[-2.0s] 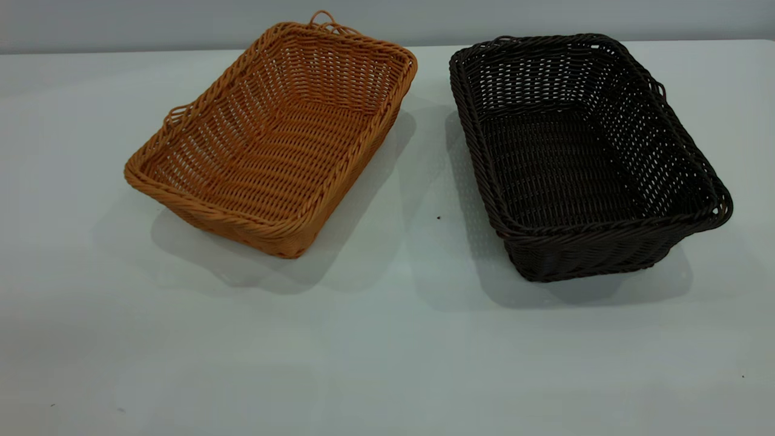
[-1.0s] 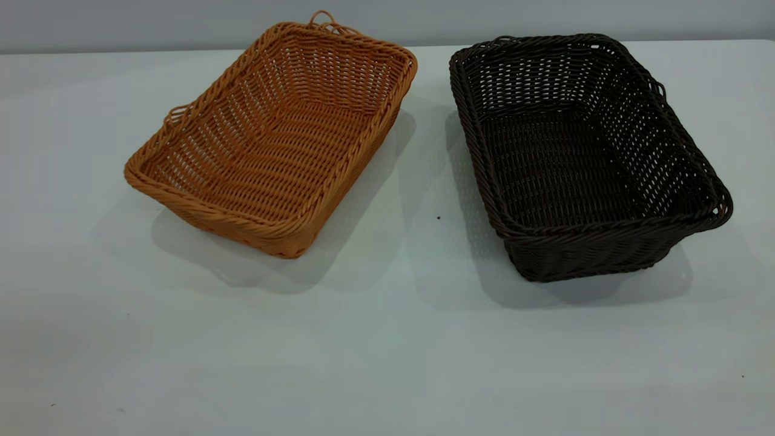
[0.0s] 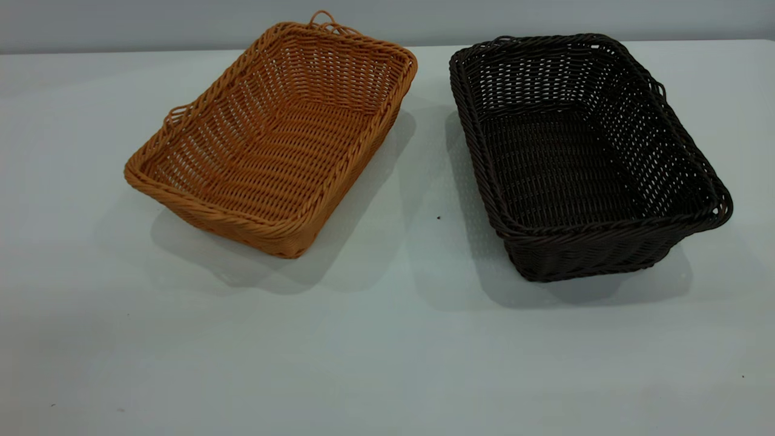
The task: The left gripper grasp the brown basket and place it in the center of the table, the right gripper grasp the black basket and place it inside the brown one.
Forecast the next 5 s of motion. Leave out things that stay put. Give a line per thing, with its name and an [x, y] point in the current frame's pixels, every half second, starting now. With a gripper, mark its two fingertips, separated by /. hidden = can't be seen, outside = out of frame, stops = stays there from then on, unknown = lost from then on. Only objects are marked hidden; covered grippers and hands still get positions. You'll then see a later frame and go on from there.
robot's left gripper: outside outside outside outside outside outside outside [60, 5]/outside [142, 55]/[184, 52] [148, 80]/[188, 82] [195, 124]/[232, 129]
robot's right gripper: outside outside outside [672, 173]/[729, 206] [509, 205]/[556, 267] [530, 218]/[564, 271] [567, 223]/[593, 272] [592, 230]/[620, 277] stops

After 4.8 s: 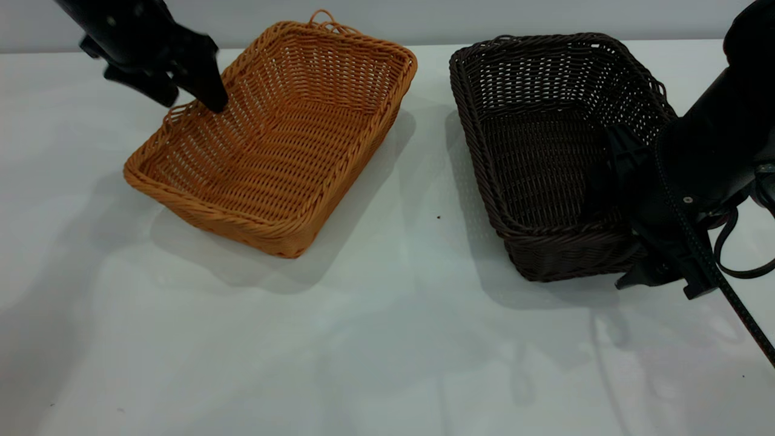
brown wicker basket: [276, 142] [276, 142] [278, 144] [280, 146] [281, 144] [344, 195] [356, 200] stops
black wicker basket: [582, 156] [585, 157] [577, 157] [571, 153] [599, 54] [658, 8] [642, 10] [645, 5] hidden hidden [574, 26]
robot's left gripper: [180, 100]/[218, 105] [209, 144]/[246, 149] [217, 140]/[238, 143] [221, 142]/[233, 144] [225, 141]/[233, 143] [318, 149]/[319, 158] [347, 150]/[347, 159] [347, 143]/[347, 160] [350, 99]/[350, 133] outside outside
robot's right gripper: [590, 234]/[618, 281] [592, 254]/[621, 298] [600, 259]/[621, 291] [601, 265]/[608, 275] [670, 130]/[677, 139] outside/[716, 10] outside/[692, 7] outside/[691, 9] outside outside [573, 21]/[580, 29]

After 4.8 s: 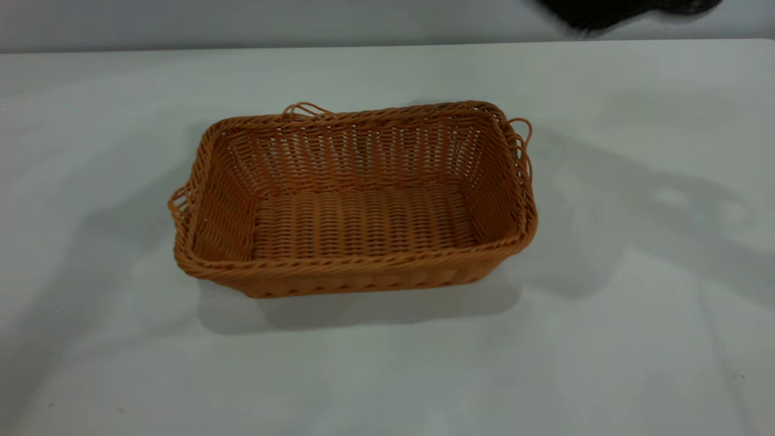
brown wicker basket: [356, 200] [356, 200] [356, 200] [367, 197] [378, 194] stops
black wicker basket: [618, 4] [482, 72] [346, 140] [363, 152] [379, 163] stops
robot's right gripper: outside [485, 83]/[493, 86] [477, 150]/[485, 152] [492, 166]/[503, 168] [492, 148]/[530, 152] [549, 73]/[590, 69] outside outside outside outside outside

